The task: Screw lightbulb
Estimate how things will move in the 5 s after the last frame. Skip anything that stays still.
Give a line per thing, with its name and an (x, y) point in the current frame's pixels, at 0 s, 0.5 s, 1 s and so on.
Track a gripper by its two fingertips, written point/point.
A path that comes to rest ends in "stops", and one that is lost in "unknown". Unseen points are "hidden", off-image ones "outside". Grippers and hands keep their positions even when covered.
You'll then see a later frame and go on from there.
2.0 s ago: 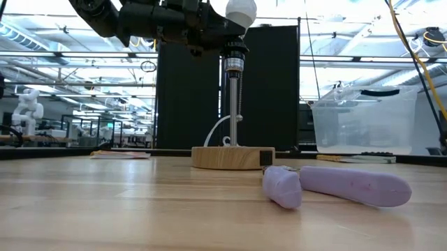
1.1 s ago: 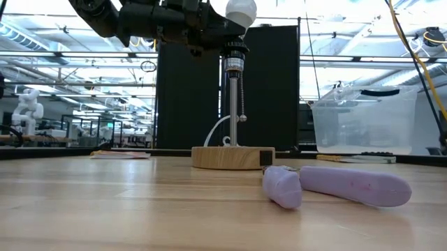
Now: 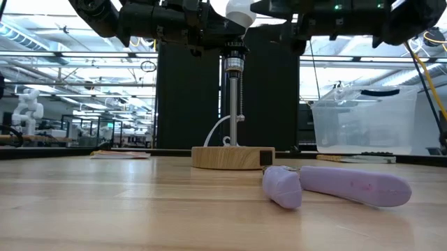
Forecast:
white lightbulb: (240, 17) (240, 17) (240, 17) (239, 17) (239, 17) (237, 17) (234, 16) stops
robot's left gripper: (241, 39)/(244, 32) (241, 39)/(244, 32) (241, 40)/(244, 32) (241, 40)/(244, 33) (241, 40)/(244, 33) (241, 42)/(244, 32) (239, 43)/(244, 30) (217, 36)/(219, 24) (216, 32)/(220, 22) (215, 37)/(220, 27) (215, 38)/(220, 29)
robot's right gripper: (252, 6)/(255, 28) outside/(249, 20) (238, 4)/(240, 26) (231, 8)/(235, 28) (232, 9)/(235, 25) (223, 10)/(228, 25) (219, 12)/(224, 27) (219, 16)/(224, 32) stops

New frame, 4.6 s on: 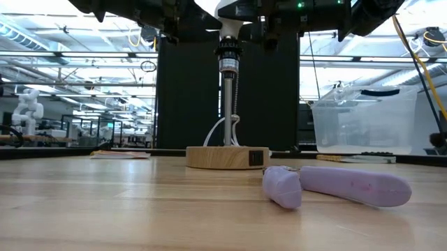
robot's left gripper: (215, 37)/(220, 27) (215, 39)/(220, 29) (213, 43)/(219, 34) (213, 36)/(218, 25) (209, 39)/(213, 29) (201, 32)/(203, 25) (204, 25)/(204, 25) outside (216, 6)/(216, 6) (216, 6)/(216, 6) (215, 11)/(215, 11)
robot's right gripper: (219, 18)/(225, 34) (219, 15)/(224, 32) (222, 15)/(227, 31) (225, 21)/(231, 38) (228, 23)/(234, 40) (255, 23)/(258, 34) (263, 36)/(263, 36) (256, 7)/(256, 7) (253, 6)/(253, 6) (246, 11)/(246, 11) (245, 12)/(245, 12)

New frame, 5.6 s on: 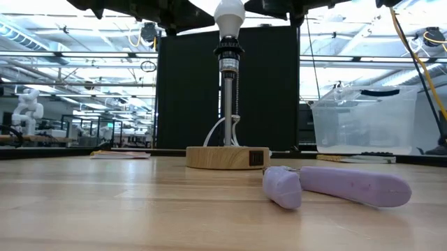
robot's left gripper: (214, 21)/(214, 21) (208, 12)/(208, 12) outside (215, 9)/(215, 9) (214, 16)/(214, 16) (210, 20)/(210, 20) outside (220, 9)/(220, 9) (219, 20)/(219, 20) (213, 42)/(213, 42) (209, 13)/(209, 13)
robot's right gripper: (245, 6)/(245, 6) (247, 12)/(247, 12) (251, 17)/(251, 17) (246, 10)/(246, 10) (246, 5)/(246, 5) (249, 8)/(249, 8) (250, 22)/(250, 22) (244, 15)/(244, 15) (245, 15)/(245, 15) (246, 15)/(246, 15) (251, 30)/(251, 30)

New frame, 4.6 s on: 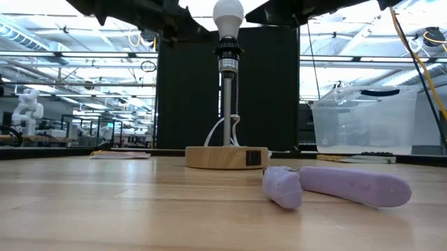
robot's left gripper: (213, 39)/(213, 39) (210, 8)/(210, 8) (214, 11)/(214, 11) (213, 20)/(213, 20) (211, 19)/(211, 19) (216, 1)/(216, 1) (219, 14)/(219, 14) (215, 30)/(215, 30) (215, 26)/(215, 26) (214, 29)/(214, 29) (208, 32)/(208, 32)
robot's right gripper: (246, 16)/(246, 16) (251, 29)/(251, 29) (246, 13)/(246, 13) (245, 8)/(245, 8) (249, 17)/(249, 17) (247, 13)/(247, 13) (243, 7)/(243, 7) (244, 8)/(244, 8) (247, 21)/(247, 21) (245, 18)/(245, 18) (250, 24)/(250, 24)

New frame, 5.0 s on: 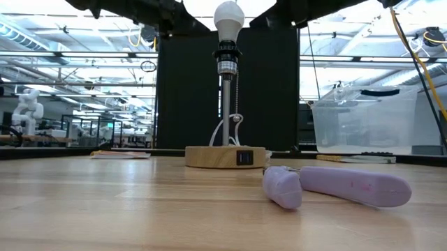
robot's left gripper: (208, 32)/(208, 32) (210, 15)/(210, 15) (213, 25)/(213, 25) (209, 16)/(209, 16) (212, 7)/(212, 7) (214, 25)/(214, 25) (213, 8)/(213, 8) (215, 5)/(215, 5) (217, 18)/(217, 18) (214, 28)/(214, 28) (208, 37)/(208, 37)
robot's right gripper: (250, 24)/(250, 24) (246, 18)/(246, 18) (243, 12)/(243, 12) (246, 28)/(246, 28) (245, 15)/(245, 15) (243, 6)/(243, 6) (247, 19)/(247, 19) (245, 14)/(245, 14) (244, 14)/(244, 14) stops

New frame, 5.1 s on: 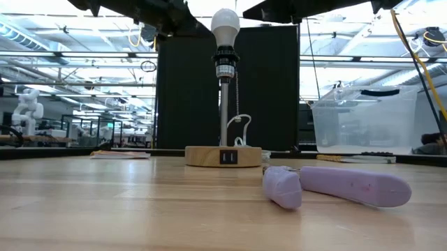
white lightbulb: (226, 27) (226, 27) (224, 27) (224, 28) (224, 28) (223, 29) (223, 29) (223, 30) (217, 28) stops
robot's left gripper: (210, 34)/(210, 34) (208, 13)/(208, 13) (213, 11)/(213, 11) (209, 27)/(209, 27) (205, 19)/(205, 19) (212, 10)/(212, 10) (211, 24)/(211, 24) (209, 33)/(209, 33) (206, 41)/(206, 41) (204, 44)/(204, 44) (200, 29)/(200, 29)
robot's right gripper: (244, 14)/(244, 14) (245, 16)/(245, 16) (239, 16)/(239, 16) (236, 16)/(236, 16) (240, 12)/(240, 12) (233, 16)/(233, 16) (223, 21)/(223, 21) (228, 22)/(228, 22) (224, 18)/(224, 18) (224, 18)/(224, 18) (223, 13)/(223, 13)

